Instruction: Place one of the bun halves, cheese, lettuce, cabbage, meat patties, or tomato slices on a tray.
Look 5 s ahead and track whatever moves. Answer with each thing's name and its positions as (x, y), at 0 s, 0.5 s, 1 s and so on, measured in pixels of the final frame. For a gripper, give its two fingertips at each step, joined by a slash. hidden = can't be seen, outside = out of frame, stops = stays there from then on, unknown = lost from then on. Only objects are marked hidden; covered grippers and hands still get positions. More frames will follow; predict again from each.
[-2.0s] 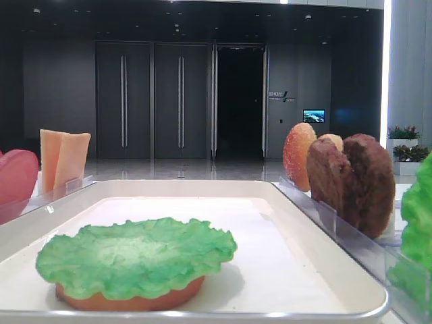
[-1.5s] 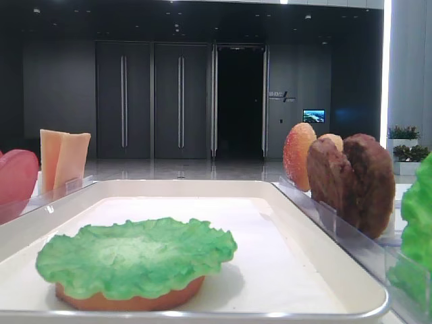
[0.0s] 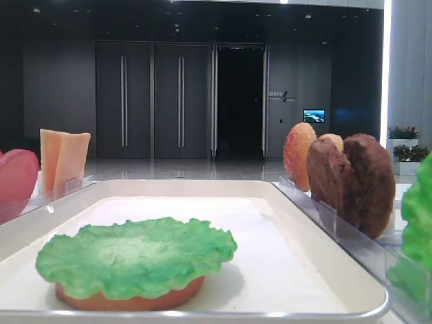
robot's left gripper: outside outside outside outside outside outside outside/(39, 111) outside/(51, 146) outside/(49, 175) outside/(24, 180) outside/(4, 178)

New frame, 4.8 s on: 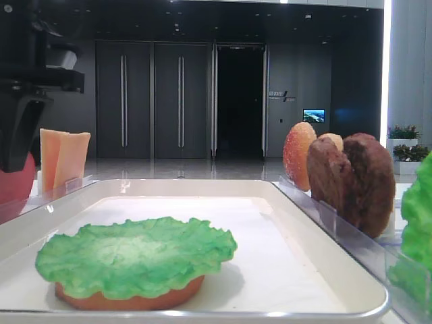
red tomato slice: (9, 186) (6, 186) (0, 185) (16, 151) (32, 116) (65, 94) (109, 79) (146, 107) (159, 148) (168, 173) (174, 190)
robot's left gripper: outside/(12, 179) outside outside outside (14, 101)/(20, 101) (46, 66)/(53, 64) (98, 58)/(105, 56) (132, 77)/(139, 73) (147, 137)/(155, 132) (162, 162)/(170, 157) (171, 166)/(178, 161)

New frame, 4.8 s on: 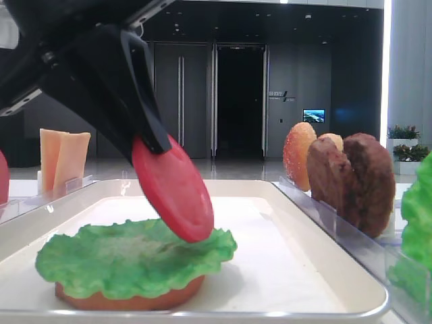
red tomato slice: (173, 187) (175, 194) (178, 200) (179, 206) (174, 205) (167, 208) (159, 215) (141, 248) stops
robot's left gripper: (167, 168)/(175, 163) (174, 174)/(182, 169) (172, 189)/(180, 184) (171, 190)/(181, 184) (167, 193)/(183, 183) (143, 207)/(196, 176) (116, 192)/(172, 161) (62, 151)/(118, 124) outside/(16, 52) outside/(41, 2) outside

